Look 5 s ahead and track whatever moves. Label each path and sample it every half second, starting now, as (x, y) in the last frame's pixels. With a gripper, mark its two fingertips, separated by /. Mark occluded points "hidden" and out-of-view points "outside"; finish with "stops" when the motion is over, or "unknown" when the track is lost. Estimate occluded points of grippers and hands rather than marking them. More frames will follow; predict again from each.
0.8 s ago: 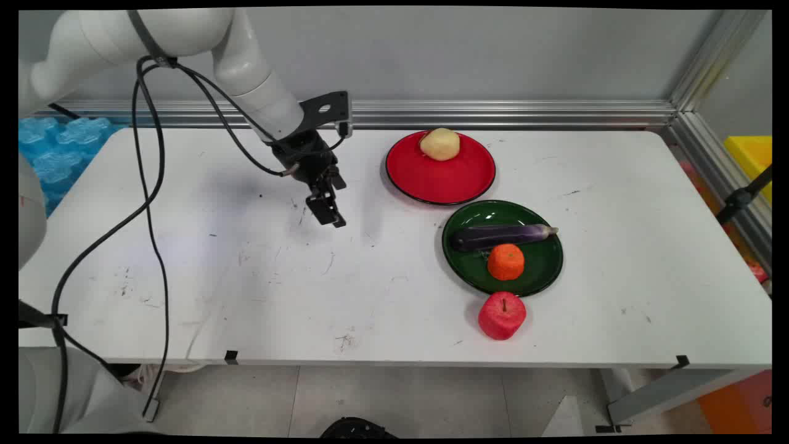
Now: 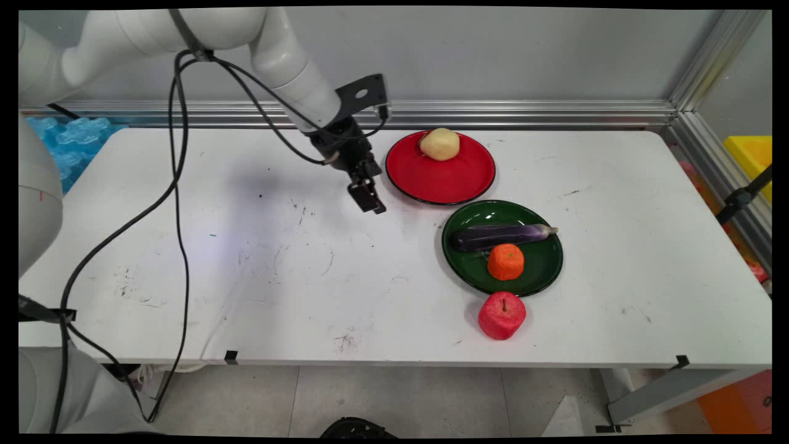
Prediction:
purple eggplant: (499, 236) (499, 236) (499, 236) (499, 236) (499, 236) (499, 236) (499, 236) (501, 235) (503, 233) (506, 230) (504, 206)
black robot gripper: (381, 210)/(377, 174) (423, 212)/(416, 174) (460, 227)/(452, 187) (475, 243)/(468, 206) (483, 250)/(476, 217) (486, 254)/(480, 222) (484, 253)/(479, 223) (483, 250)/(478, 224) (482, 246)/(478, 225) (481, 241)/(479, 224) (479, 216)/(477, 199)

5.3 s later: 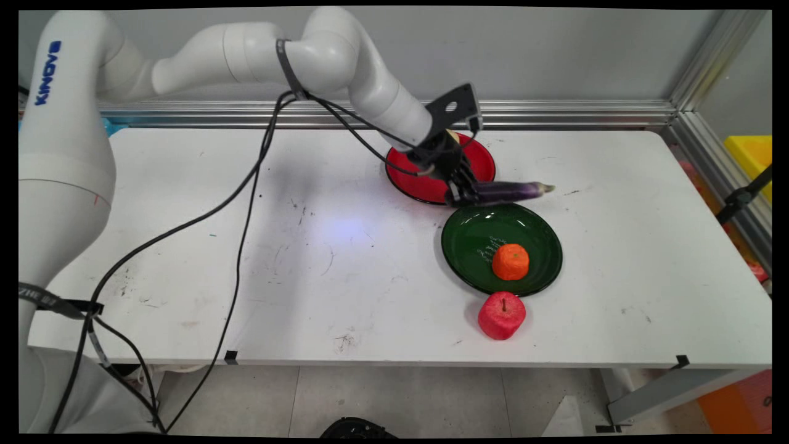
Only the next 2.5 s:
purple eggplant: (497, 192) (472, 174) (454, 165) (447, 163) (444, 167) (442, 172)
black robot gripper: (472, 202)/(470, 186) (448, 183)/(447, 168) (433, 174)/(433, 159) (426, 172)/(426, 157) (424, 175)/(425, 161) (425, 182)/(426, 160)

